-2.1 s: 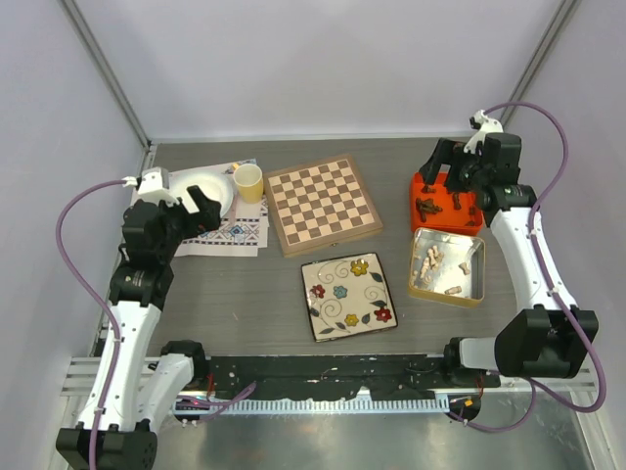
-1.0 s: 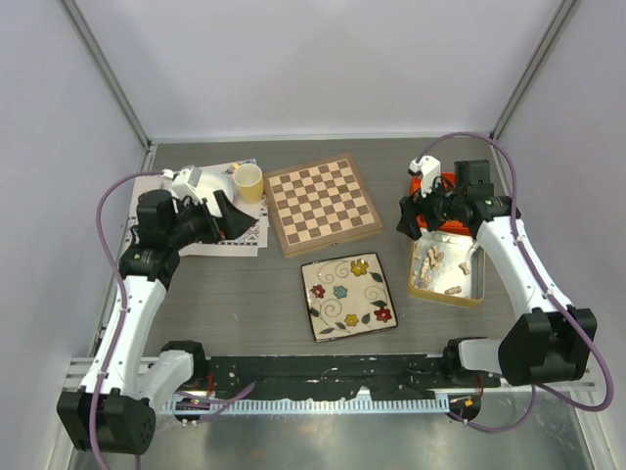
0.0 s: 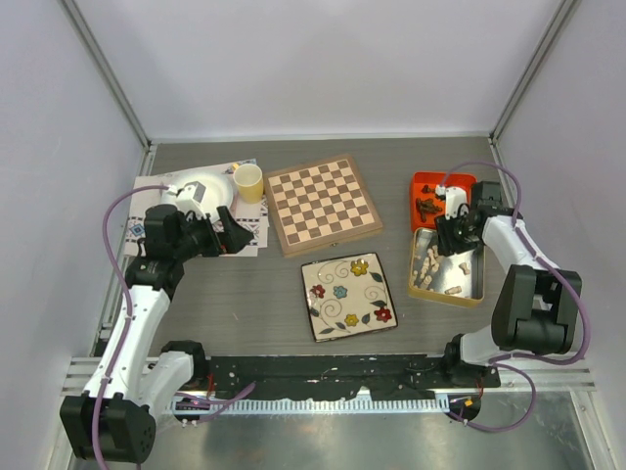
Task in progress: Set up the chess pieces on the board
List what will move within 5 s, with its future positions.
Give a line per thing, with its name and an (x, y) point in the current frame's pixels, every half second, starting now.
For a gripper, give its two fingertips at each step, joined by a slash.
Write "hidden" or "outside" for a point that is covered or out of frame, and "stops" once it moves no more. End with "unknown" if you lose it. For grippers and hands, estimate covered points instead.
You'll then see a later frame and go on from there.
light wooden chess piece: (431, 255) (431, 255) hidden hidden (427, 266) (423, 266) (420, 266) (400, 256) (373, 242) hidden hidden
light wooden chess piece: (439, 258) (438, 258) (436, 257) hidden hidden hidden hidden hidden (424, 253) (431, 245) (431, 245)
robot's left gripper: (225, 236)/(252, 234) (225, 236)/(252, 234) (225, 236)/(253, 234) (281, 246)/(300, 250) (367, 249)/(381, 245) (406, 256)/(416, 254) (411, 260)/(420, 259) (410, 259)/(412, 259) (344, 227)/(346, 227) (288, 234)/(290, 234) (290, 236)/(292, 236)
robot's right gripper: (440, 253)/(450, 250) (441, 256)/(444, 255) (450, 255)/(452, 254) (443, 261)/(444, 259) (433, 262)/(434, 260) (427, 263)/(428, 261) (425, 265)/(426, 263) (425, 265)/(426, 263) (432, 247)/(434, 245) (437, 242)/(439, 241) (437, 242)/(439, 241)

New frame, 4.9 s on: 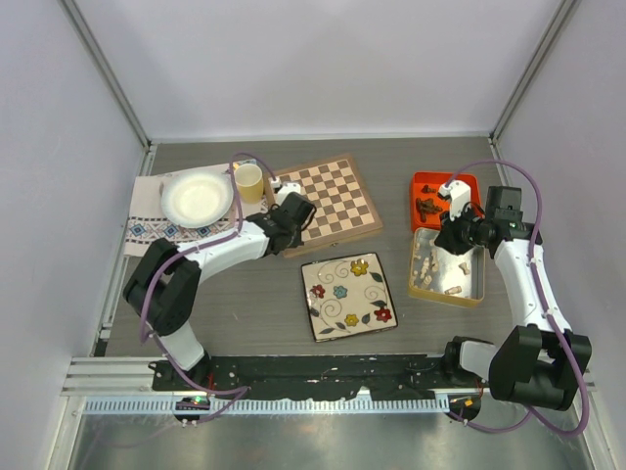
light wooden chess piece: (431, 245) (431, 245) (431, 245) (431, 245) (431, 245) (430, 246) (427, 249) (403, 257) (366, 268) (326, 226) (310, 221)
robot's left gripper: (289, 237)/(291, 237) (291, 236)/(293, 236) (289, 237)/(297, 237) (289, 236)/(295, 236) (289, 235)/(295, 235) (283, 235)/(301, 234) (273, 213)/(304, 214) (267, 228)/(295, 245) (252, 243)/(277, 270) (220, 239)/(255, 258) (206, 237)/(243, 251)
robot's right gripper: (438, 242)/(440, 240) (437, 242)/(439, 241) (437, 242)/(439, 241) (437, 242)/(439, 241) (437, 242)/(439, 241) (437, 243)/(439, 241) (435, 246)/(436, 245) (408, 258)/(408, 256) (373, 264)/(372, 261) (336, 228)/(336, 225) (311, 218)/(312, 216)

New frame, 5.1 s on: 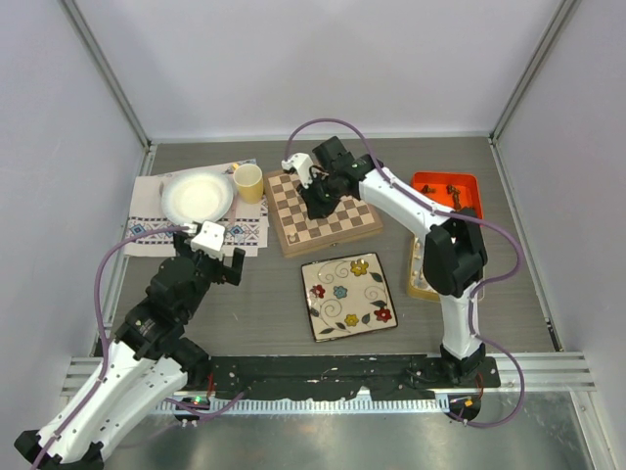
robot's left gripper: (205, 237)/(243, 250) (204, 237)/(241, 250) (203, 236)/(241, 249) (203, 236)/(241, 249) (203, 236)/(241, 249) (203, 236)/(241, 249) (203, 236)/(241, 249) (203, 236)/(241, 249) (212, 236)/(249, 249) (235, 238)/(267, 245) (246, 247)/(274, 251)
robot's right gripper: (311, 217)/(312, 215) (301, 218)/(303, 216) (305, 224)/(306, 222) (313, 230)/(314, 228) (314, 229)/(315, 227) (313, 230)/(316, 227) (313, 232)/(317, 226) (310, 231)/(319, 217) (324, 211)/(333, 196) (385, 221)/(400, 204) (417, 231)/(437, 220)

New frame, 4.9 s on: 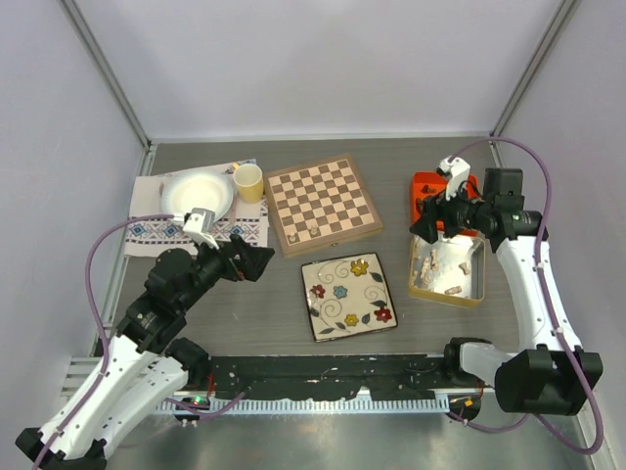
tall light wooden chess piece: (426, 281) (426, 281) (426, 281) (426, 281) (426, 281) (427, 281) (429, 273) (430, 265) (420, 245) (389, 227) (359, 215)
robot's left gripper: (244, 244)/(273, 248) (249, 253)/(276, 255) (257, 254)/(283, 257) (262, 253)/(288, 256) (264, 252)/(290, 255) (264, 252)/(289, 255) (262, 251)/(287, 255) (258, 254)/(284, 259) (271, 250)/(294, 264) (251, 233)/(281, 250) (220, 240)/(255, 253)
robot's right gripper: (411, 229)/(430, 216) (433, 238)/(453, 231) (440, 258)/(451, 254) (423, 277)/(432, 270) (422, 277)/(432, 271) (422, 279)/(428, 275) (427, 278)/(430, 276) (433, 261)/(436, 259) (423, 238)/(426, 236) (387, 221)/(389, 219) (356, 208)/(358, 206)

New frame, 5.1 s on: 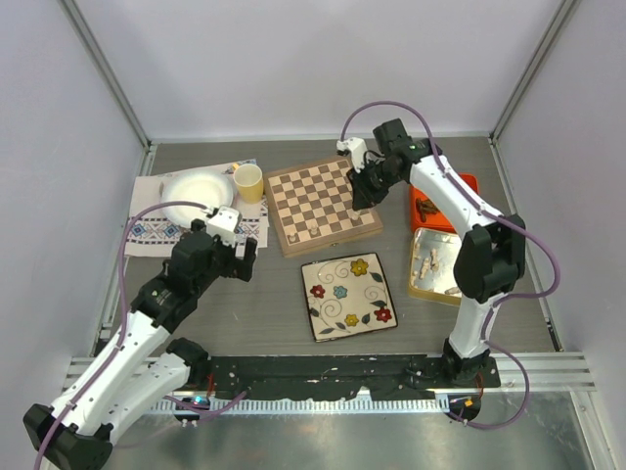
tall light wooden chess piece: (356, 213) (342, 217) (337, 221) stops
robot's right gripper: (354, 208)/(356, 206) (338, 213)/(340, 210) (333, 215)/(335, 213) (333, 216)/(335, 214) (332, 217)/(334, 214) (331, 218)/(333, 215) (331, 218)/(333, 216) (328, 220)/(335, 212) (327, 217)/(334, 209) (330, 219)/(333, 215) (330, 219)/(333, 216)

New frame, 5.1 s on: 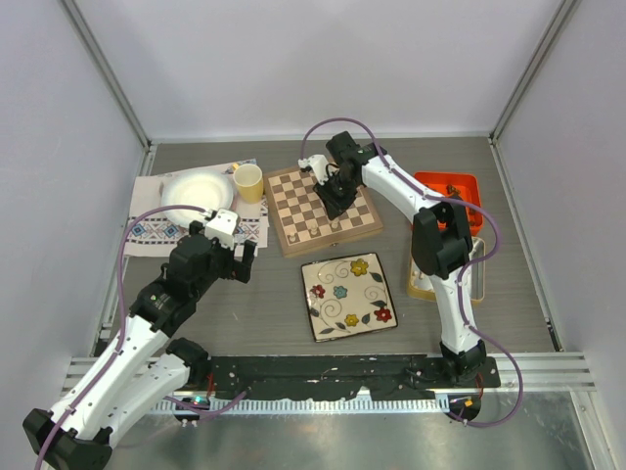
robot's left gripper: (217, 242)/(252, 255) (217, 242)/(252, 255) (217, 242)/(252, 255) (217, 242)/(252, 255) (217, 242)/(252, 255) (217, 242)/(252, 255) (217, 242)/(252, 255) (217, 241)/(252, 254) (246, 238)/(276, 248) (257, 246)/(282, 253) (259, 247)/(284, 252)
robot's right gripper: (330, 219)/(333, 216) (331, 219)/(334, 216) (332, 220)/(334, 217) (330, 221)/(332, 218) (330, 220)/(332, 217) (330, 221)/(333, 217) (326, 224)/(336, 212) (341, 202)/(352, 188) (434, 245)/(451, 240) (435, 261)/(443, 259) (433, 265)/(439, 264)

